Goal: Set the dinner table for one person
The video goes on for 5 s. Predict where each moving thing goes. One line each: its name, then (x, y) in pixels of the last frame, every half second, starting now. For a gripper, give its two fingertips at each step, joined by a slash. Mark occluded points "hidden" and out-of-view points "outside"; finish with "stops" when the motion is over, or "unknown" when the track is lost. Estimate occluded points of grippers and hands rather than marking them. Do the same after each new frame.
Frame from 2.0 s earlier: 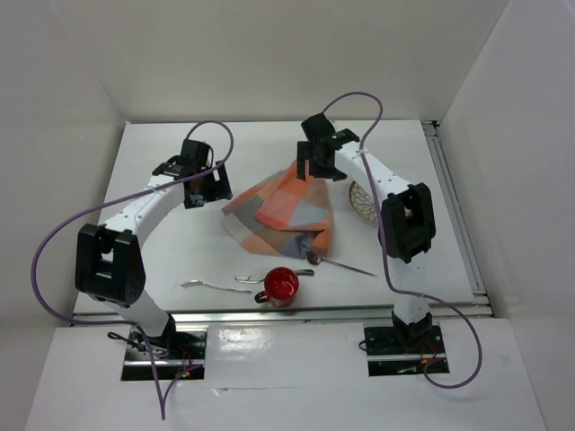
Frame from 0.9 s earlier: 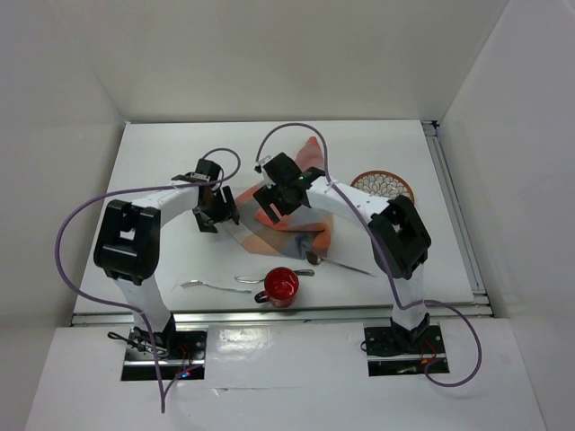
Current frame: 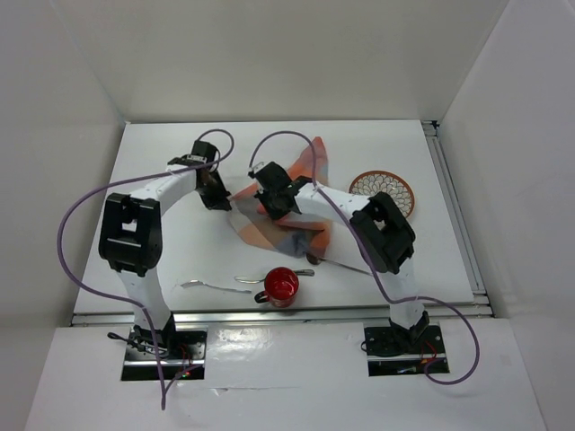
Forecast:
checked orange and blue placemat: (289, 206) (269, 192) (269, 190) (271, 188) (270, 172) (257, 150) (263, 187) (264, 191) (268, 194) (278, 197) (280, 197)
robot's left gripper: (229, 208)/(229, 208) (227, 145)/(228, 144) (213, 194)/(227, 187) (233, 238)/(250, 227) (236, 188)/(236, 188) (196, 141)/(219, 133) (182, 185)/(203, 179) (183, 219)/(201, 211) (195, 225)/(206, 220) (206, 214)/(218, 209) (208, 208)/(222, 203)
robot's right gripper: (275, 214)/(275, 214) (310, 167)/(310, 167) (326, 195)/(326, 195) (326, 192)/(326, 192) (321, 164)/(321, 164) (323, 163)/(325, 163) (334, 204)/(343, 206) (320, 194)/(320, 194) (323, 209)/(323, 209) (335, 220)/(335, 220) (338, 219)/(341, 220)

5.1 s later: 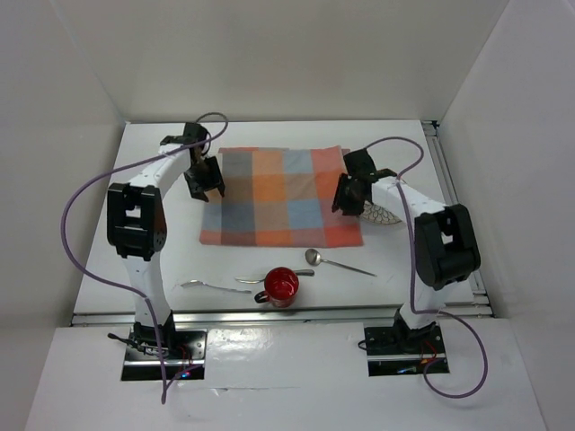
flower-patterned plate: (382, 198) (382, 198) (382, 198) (381, 197) (315, 154) (278, 192) stops
red mug: (280, 286) (280, 286) (280, 286) (280, 286) (280, 286) (280, 286) (280, 286) (280, 286) (280, 286) (281, 273) (290, 235)
robot's left gripper: (208, 199)/(223, 194) (205, 178)/(226, 171) (205, 188)/(227, 182) (204, 189)/(227, 183) (201, 178)/(224, 171) (190, 176)/(214, 166) (192, 180)/(216, 170) stops
robot's right gripper: (334, 210)/(345, 213) (403, 199)/(420, 222) (389, 216)/(396, 232) (395, 219)/(396, 219) (344, 163)/(345, 163) (304, 196)/(305, 197) (296, 184)/(314, 195) (289, 202)/(314, 202) (284, 284)/(309, 277) (292, 282)/(296, 281) (303, 218)/(304, 218)

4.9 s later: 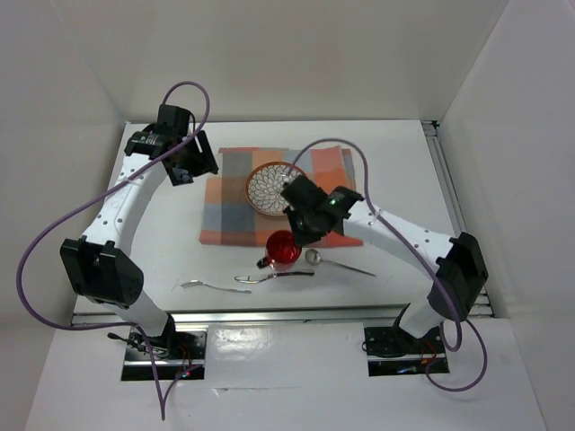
red mug: (282, 249) (318, 183) (331, 154) stops
silver fork: (215, 286) (215, 286) (215, 286) (215, 286) (215, 286) (215, 286) (215, 287) (214, 286) (222, 217) (228, 196) (230, 200)
robot's left gripper: (192, 180)/(216, 171) (192, 180)/(215, 171) (193, 187)/(216, 178) (192, 189)/(215, 180) (191, 232)/(216, 221) (200, 291)/(218, 275) (208, 294)/(223, 279) (209, 285)/(209, 285) (218, 194)/(218, 194) (228, 193)/(228, 193) (219, 194)/(238, 197)
robot's right gripper: (298, 243)/(299, 243) (342, 155)/(343, 155) (344, 149)/(345, 149) (332, 147)/(351, 146) (329, 131)/(356, 132) (325, 145)/(352, 145) (325, 150)/(352, 151) (327, 155)/(354, 155) (331, 160)/(358, 161) (334, 217)/(360, 219) (314, 259)/(338, 257)

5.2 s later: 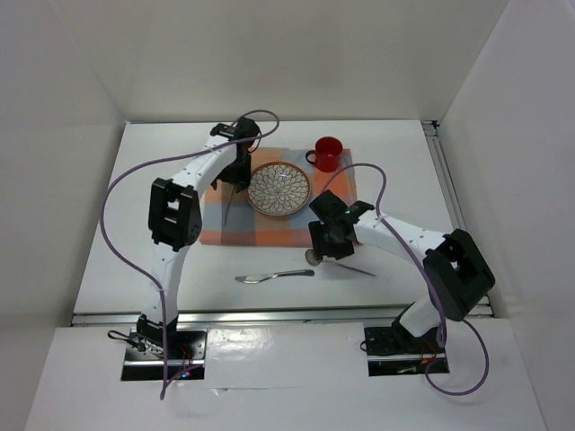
silver spoon: (339, 264) (339, 264) (339, 264) (338, 264) (338, 263) (335, 248) (327, 216) (322, 213) stops
robot's left gripper: (215, 188)/(236, 191) (204, 178)/(227, 178) (204, 179)/(227, 180) (204, 179)/(227, 180) (204, 179)/(227, 180) (207, 178)/(229, 179) (206, 174)/(230, 173) (205, 180)/(229, 179) (203, 176)/(226, 176) (193, 170)/(217, 167) (192, 173)/(216, 170)
robot's right gripper: (318, 260)/(336, 257) (320, 260)/(339, 252) (321, 262)/(336, 251) (325, 267)/(337, 256) (332, 266)/(333, 266) (333, 234)/(333, 234) (327, 202)/(327, 202) (315, 204)/(331, 206) (292, 237)/(306, 228) (286, 274)/(296, 258) (288, 278)/(293, 269)

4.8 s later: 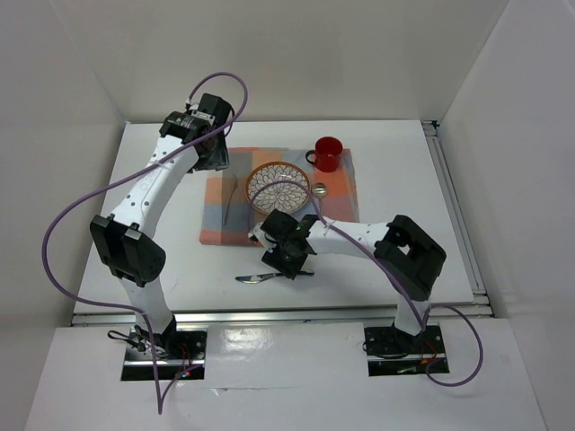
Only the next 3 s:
silver table knife: (274, 276) (275, 269) (276, 274) (281, 250) (331, 214) (339, 208) (339, 208)
robot's right gripper: (288, 277)/(294, 264) (288, 277)/(290, 272) (290, 280)/(292, 276) (293, 259)/(296, 255) (333, 222)/(337, 221) (340, 217)/(345, 217) (338, 190)/(367, 194)

